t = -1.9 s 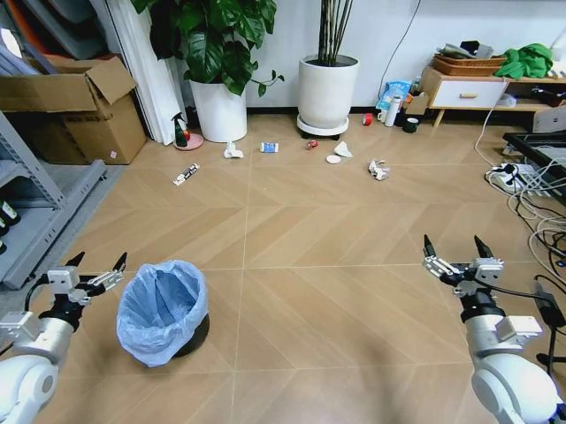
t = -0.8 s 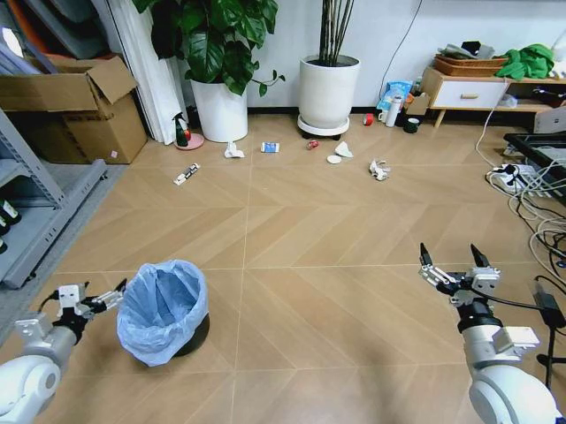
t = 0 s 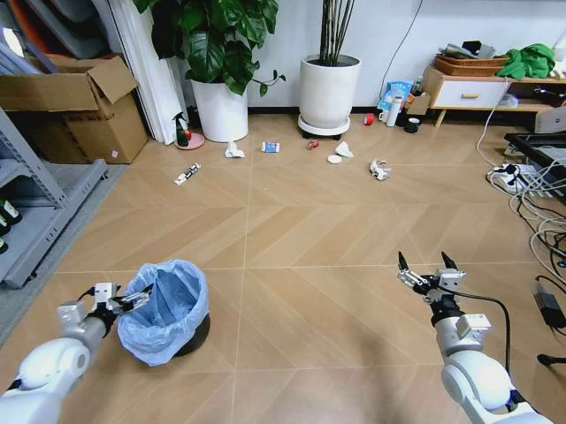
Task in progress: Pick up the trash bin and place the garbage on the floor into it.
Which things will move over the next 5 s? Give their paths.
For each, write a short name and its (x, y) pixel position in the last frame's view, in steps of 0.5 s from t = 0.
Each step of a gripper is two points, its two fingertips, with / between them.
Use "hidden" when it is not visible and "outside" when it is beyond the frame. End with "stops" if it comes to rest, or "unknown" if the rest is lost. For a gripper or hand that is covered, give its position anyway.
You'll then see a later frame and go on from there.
trash bin with blue liner: (164, 313) (163, 311) (172, 308) (170, 300) (168, 291) (167, 286) stops
long black and white package: (187, 174) (187, 174) (187, 174) (187, 174) (187, 174) (185, 178) (183, 193) (184, 221) (187, 245) hidden hidden
crumpled white tissue: (233, 151) (233, 151) (233, 151) (233, 151) (233, 151) (233, 154) (234, 165) (240, 188) (251, 211) (264, 229) (282, 244)
robot's left gripper: (124, 288)/(153, 285) (135, 286)/(151, 285) (143, 291)/(144, 291) (132, 279)/(132, 278) (125, 264)/(125, 264) (132, 269)/(132, 269) (131, 266)/(131, 266) stops
robot's right gripper: (439, 253)/(402, 254) (438, 252)/(402, 252) (438, 252)/(401, 252) (441, 257)/(403, 260) (431, 273)/(395, 279) (432, 274)/(396, 279) (432, 272)/(396, 278) (431, 271)/(395, 276) (431, 268)/(395, 275) stops

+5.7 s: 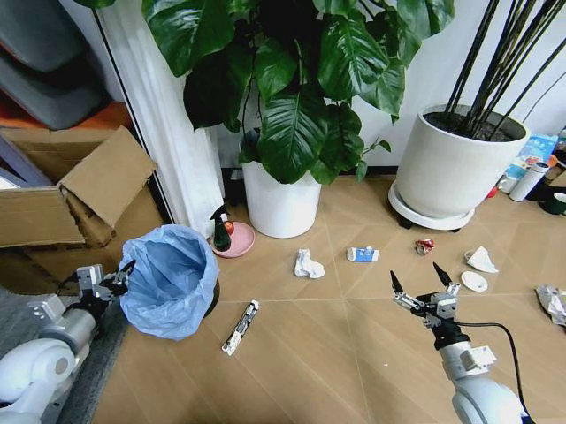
trash bin with blue liner: (170, 282) (170, 284) (169, 284) (169, 285) (169, 285) (169, 285) (170, 285) (171, 285) (171, 287) (177, 293) (173, 291)
long black and white package: (241, 328) (241, 327) (241, 327) (241, 327) (241, 327) (241, 327) (241, 337) (258, 345) stops
crumpled white tissue: (309, 265) (310, 264) (310, 264) (310, 264) (310, 264) (310, 264) (310, 272) (325, 277) stops
robot's left gripper: (133, 264)/(133, 264) (134, 265)/(134, 265) (133, 265)/(133, 265) (133, 266)/(134, 266) (134, 266)/(134, 266) (134, 266)/(134, 266) (134, 266)/(134, 266) (135, 265)/(135, 265) (134, 266)/(134, 266) (145, 271)/(145, 271) (143, 273)/(143, 273)
robot's right gripper: (430, 265)/(394, 273) (421, 267)/(385, 277) (416, 268)/(381, 279) (415, 268)/(380, 279) (413, 269)/(379, 280) (413, 269)/(379, 279) (413, 269)/(379, 279) (414, 267)/(379, 278) (411, 269)/(376, 280) (381, 288)/(358, 307) (335, 283)/(323, 310)

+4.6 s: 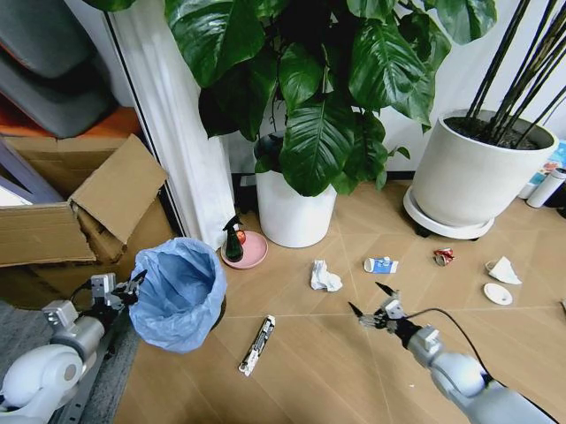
trash bin with blue liner: (178, 294) (172, 291) (168, 288) (168, 285) (167, 283) (165, 281) (165, 279) (166, 277) stops
robot's left gripper: (144, 273)/(144, 273) (140, 273)/(140, 273) (133, 267)/(133, 267) (133, 266)/(134, 266) (129, 262)/(129, 262) (129, 260)/(129, 260) (129, 259)/(129, 259) (130, 256)/(130, 256) stops
robot's right gripper: (371, 284)/(348, 303) (324, 286)/(315, 313) (295, 304)/(293, 334) (281, 306)/(288, 336) (267, 321)/(278, 349) (270, 329)/(284, 355) (266, 328)/(278, 354) (262, 329)/(273, 355) (260, 328)/(271, 354) (259, 334)/(269, 360) (257, 334)/(267, 360)

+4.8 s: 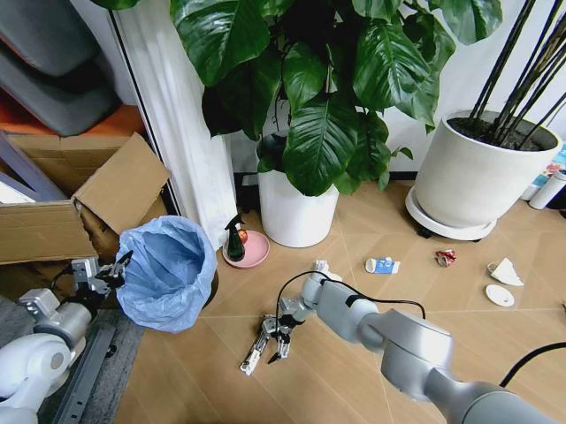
trash bin with blue liner: (167, 274) (168, 273) (168, 272) (169, 272) (170, 278) (173, 291) (181, 303) (193, 302) (202, 296) stops
long black and white package: (258, 345) (259, 346) (261, 347) (264, 348) (262, 329) (265, 285) (257, 240) (214, 227) (191, 257) (205, 288) (225, 294)
robot's left gripper: (130, 254)/(131, 254) (131, 253)/(131, 253) (131, 252)/(131, 252) (132, 252)/(132, 252) (134, 254)/(135, 254) (139, 265)/(139, 265) (155, 275)/(155, 275) (170, 268)/(170, 268) (177, 263)/(177, 263) (177, 264)/(177, 264) (173, 266)/(173, 266)
robot's right gripper: (259, 335)/(269, 362) (257, 334)/(267, 361) (260, 338)/(268, 360) (261, 345)/(264, 353) (262, 345)/(262, 345) (270, 284)/(270, 284) (257, 245)/(257, 245) (208, 229)/(208, 229) (181, 257)/(181, 258) (186, 252)/(182, 271) (243, 231)/(234, 256)

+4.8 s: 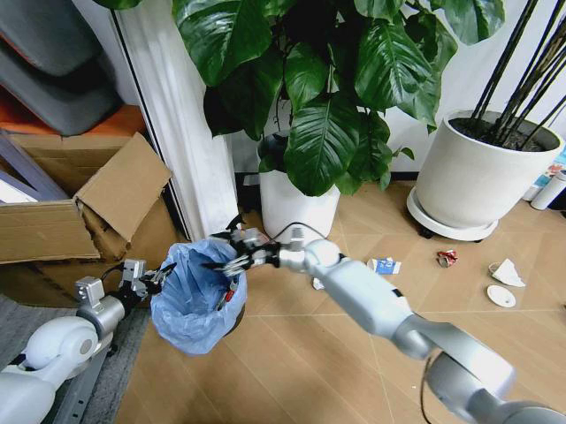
trash bin with blue liner: (199, 296) (197, 291) (197, 288) (198, 287) (196, 284) (196, 282) (195, 282) (195, 282) (195, 287) (223, 290) (237, 288)
long black and white package: (225, 296) (224, 292) (225, 288) (225, 286) (224, 283) (225, 281) (224, 281) (224, 281) (224, 288) (249, 293) (262, 290)
crumpled white tissue: (325, 277) (325, 277) (325, 277) (325, 277) (325, 277) (325, 277) (324, 276) (323, 276) (302, 258) (273, 226) (247, 239)
robot's left gripper: (174, 265)/(174, 265) (171, 262)/(172, 262) (172, 259)/(172, 260) (170, 256)/(170, 256) (169, 255)/(169, 255) (169, 252)/(169, 252) (168, 252)/(168, 252) (168, 252)/(168, 252) (169, 259)/(169, 259) (202, 262)/(202, 262) (216, 255)/(216, 255)
robot's right gripper: (208, 239)/(202, 266) (322, 244)/(307, 262) (336, 260)/(314, 268) (336, 266)/(314, 272) (336, 267)/(315, 274) (333, 265)/(314, 272) (324, 266)/(316, 269) (322, 268)/(322, 268) (295, 250)/(295, 250) (280, 213)/(280, 213) (246, 235)/(246, 236)

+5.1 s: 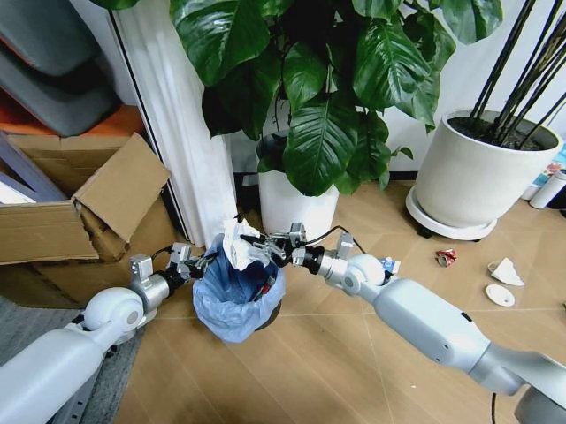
trash bin with blue liner: (239, 287) (238, 285) (233, 286) (213, 279) (200, 282) (201, 299) (203, 299) (205, 300) (207, 301) (209, 303) (211, 309)
long black and white package: (264, 289) (263, 288) (258, 289) (240, 280) (229, 281) (230, 298) (233, 298) (235, 298) (237, 299) (239, 300) (241, 307)
crumpled white tissue: (241, 244) (238, 273) (231, 288) (211, 282) (200, 284) (202, 299) (204, 300) (207, 301) (209, 302) (210, 303) (212, 309)
robot's left gripper: (217, 255)/(217, 255) (216, 252)/(216, 252) (209, 254)/(209, 254) (186, 247)/(186, 247) (168, 255)/(168, 255) (174, 267)/(174, 267) (177, 271)/(177, 271) (178, 271)/(178, 271) (179, 270)/(179, 270) (180, 270)/(180, 270) (184, 274)/(184, 274)
robot's right gripper: (243, 238)/(243, 238) (245, 240)/(240, 252) (262, 224)/(250, 247) (324, 208)/(305, 223) (397, 243)/(374, 253) (414, 263)/(389, 271) (414, 272)/(390, 280) (412, 274)/(388, 282) (411, 276)/(387, 284) (410, 276)/(386, 284) (401, 275)/(377, 289)

